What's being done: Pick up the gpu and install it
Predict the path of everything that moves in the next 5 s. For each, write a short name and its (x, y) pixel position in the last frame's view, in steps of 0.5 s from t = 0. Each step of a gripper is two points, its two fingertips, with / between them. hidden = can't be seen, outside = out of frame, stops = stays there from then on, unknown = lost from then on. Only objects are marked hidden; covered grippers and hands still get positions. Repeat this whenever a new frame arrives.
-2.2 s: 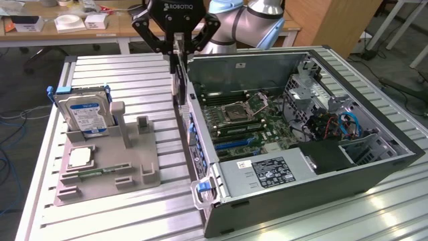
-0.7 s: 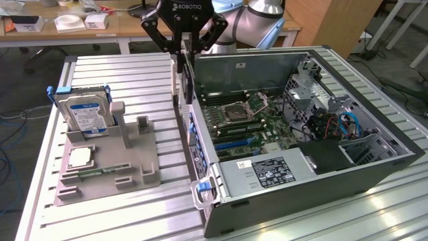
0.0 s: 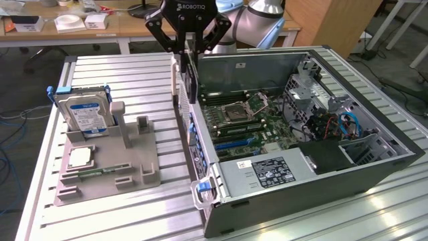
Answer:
graphics card with black fan: (191, 72) (194, 72) (197, 72) (199, 72) (201, 72) (203, 72) (205, 72) (207, 72) (210, 72) (212, 72) (214, 72)
gripper: (192, 72)/(183, 73) (194, 72)/(186, 73) (197, 72)/(188, 72) (199, 72)/(190, 72) (201, 71)/(192, 72) (203, 71)/(195, 72) (206, 71)/(197, 72) (208, 71)/(199, 71) (210, 71)/(201, 71) (212, 71)/(204, 71) (214, 70)/(206, 71)

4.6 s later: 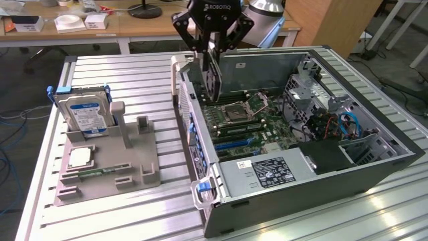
graphics card with black fan: (212, 72) (214, 72) (216, 71) (217, 71) (219, 71) (222, 71) (224, 71) (226, 71) (227, 70) (229, 70) (231, 70)
gripper: (212, 70)/(204, 71) (214, 70)/(206, 71) (216, 70)/(208, 71) (218, 70)/(210, 70) (220, 70)/(212, 70) (222, 70)/(214, 71) (224, 71)/(216, 71) (227, 72)/(219, 72) (229, 72)/(221, 72) stops

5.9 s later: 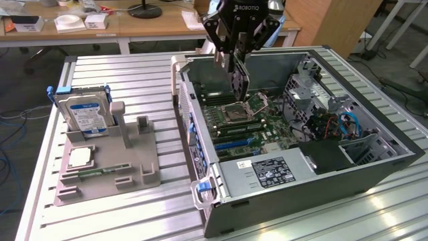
graphics card with black fan: (235, 70) (237, 70) (239, 70) (242, 70) (244, 69) (247, 69) (250, 68) (253, 68) (256, 68) (258, 68) (261, 68)
gripper: (236, 72)/(228, 72) (239, 71)/(231, 72) (241, 71)/(233, 72) (244, 71)/(235, 72) (246, 71)/(239, 71) (249, 71)/(242, 71) (253, 70)/(245, 71) (256, 70)/(248, 71) (258, 70)/(251, 70) (261, 70)/(254, 70) (264, 69)/(257, 70)

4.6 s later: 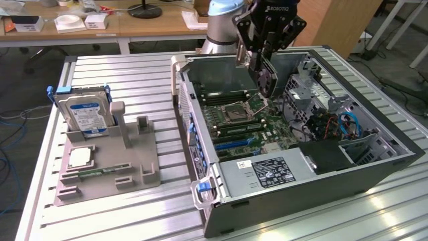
graphics card with black fan: (259, 68) (262, 68) (265, 67) (267, 67) (270, 66) (272, 66) stops
gripper: (262, 70)/(254, 70) (265, 69)/(257, 70) (268, 69)/(260, 70) (271, 69)/(264, 69) (274, 69)/(266, 69) (277, 68)/(269, 69) stops

